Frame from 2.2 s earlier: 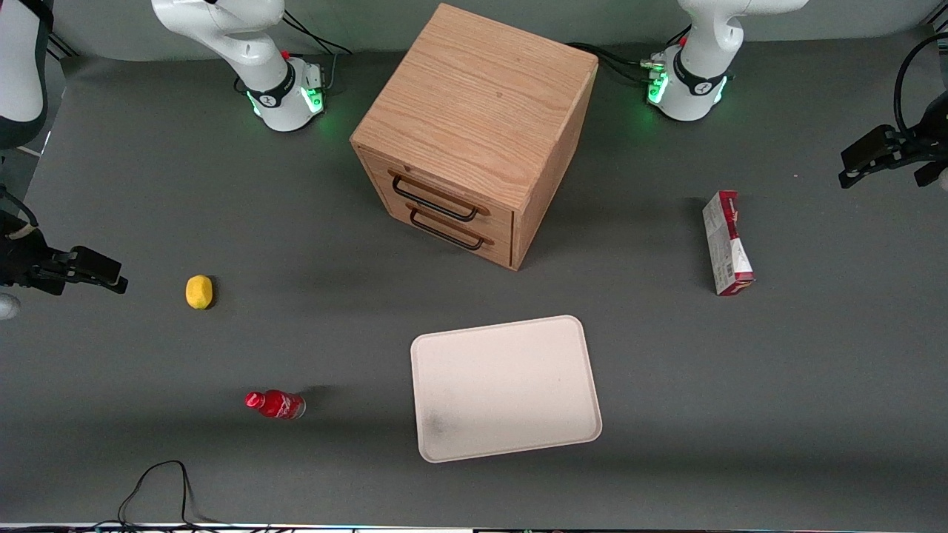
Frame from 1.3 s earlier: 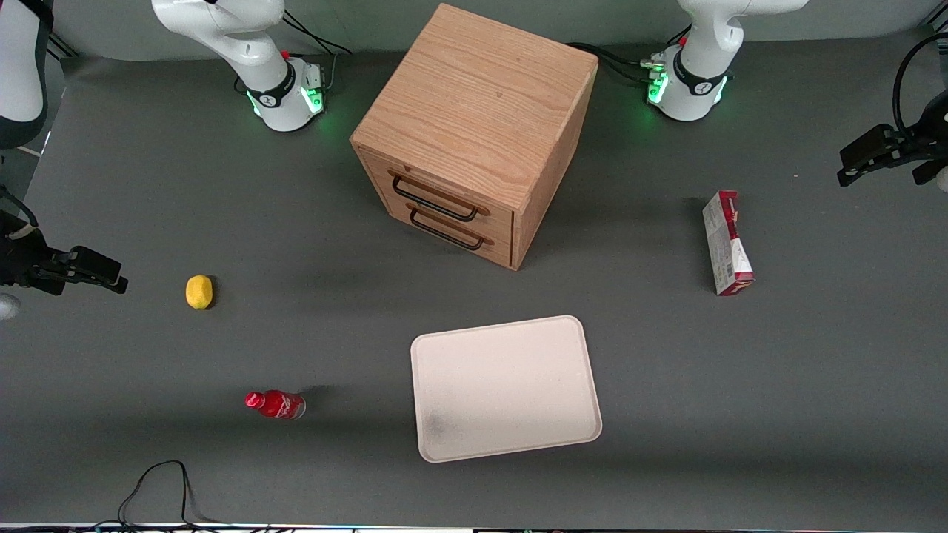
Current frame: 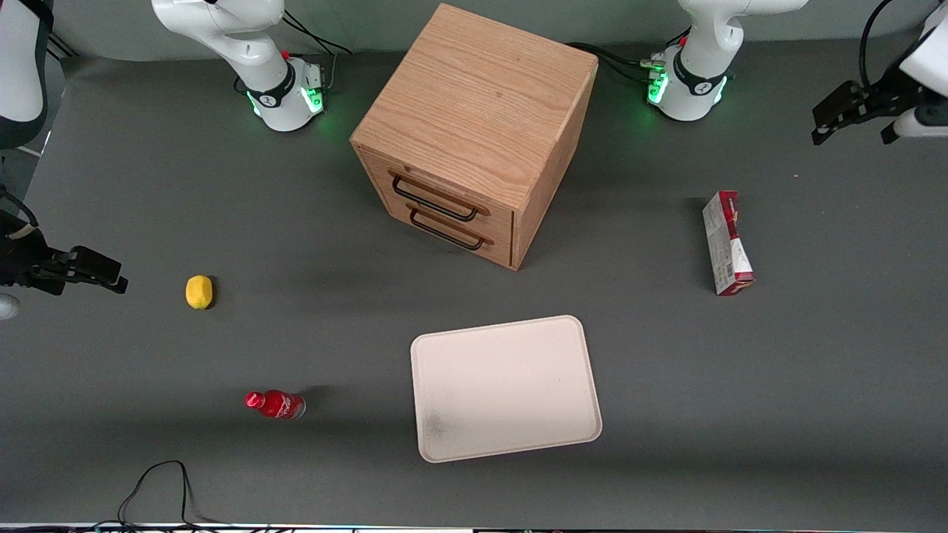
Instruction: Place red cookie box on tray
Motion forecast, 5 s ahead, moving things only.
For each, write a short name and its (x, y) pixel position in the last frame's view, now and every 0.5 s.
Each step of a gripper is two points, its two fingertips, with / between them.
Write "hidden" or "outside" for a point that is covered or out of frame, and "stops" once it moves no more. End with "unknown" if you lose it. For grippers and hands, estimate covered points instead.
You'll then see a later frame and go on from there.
red cookie box: (727, 243) (727, 243) (727, 243) (727, 243) (727, 243) (727, 243) (755, 231) (788, 217) (822, 203) (846, 194) (828, 227)
gripper: (816, 141)/(880, 140) (780, 181)/(836, 180) (747, 211)/(795, 211) (725, 227)/(768, 227) (713, 241)/(754, 241) (709, 244)/(742, 244) (724, 244)/(728, 244) (749, 238)/(751, 238) (810, 211)/(813, 211) (844, 192)/(847, 192) (832, 226)/(835, 226)

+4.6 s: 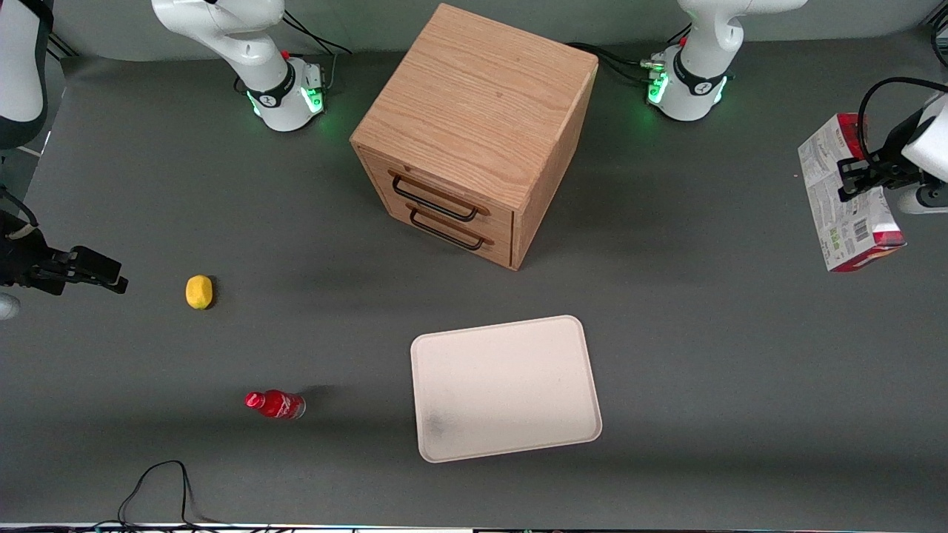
red cookie box: (852, 192) (818, 241) (752, 283) (667, 315) (633, 325) (603, 336) (589, 356) (583, 363) stops
gripper: (843, 197)/(846, 196) (814, 243)/(817, 243) (743, 287)/(745, 287) (659, 320)/(662, 320) (604, 322)/(606, 322) (595, 340)/(598, 339) (586, 361)/(589, 360) (581, 364)/(583, 364) (576, 368)/(578, 367) (566, 370)/(590, 365) (560, 373)/(603, 363)

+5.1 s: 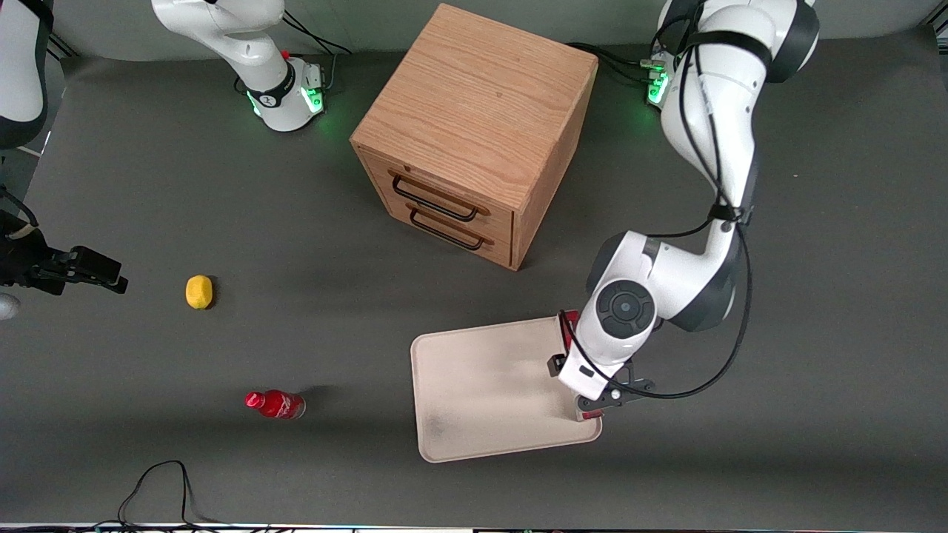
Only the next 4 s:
gripper: (565, 370)/(608, 359) (595, 325)/(648, 311) (633, 298)/(691, 281) (790, 274)/(856, 266) (838, 221)/(905, 219) (837, 198)/(905, 195) (833, 214)/(900, 211) (820, 212)/(886, 210) (823, 202)/(890, 198)

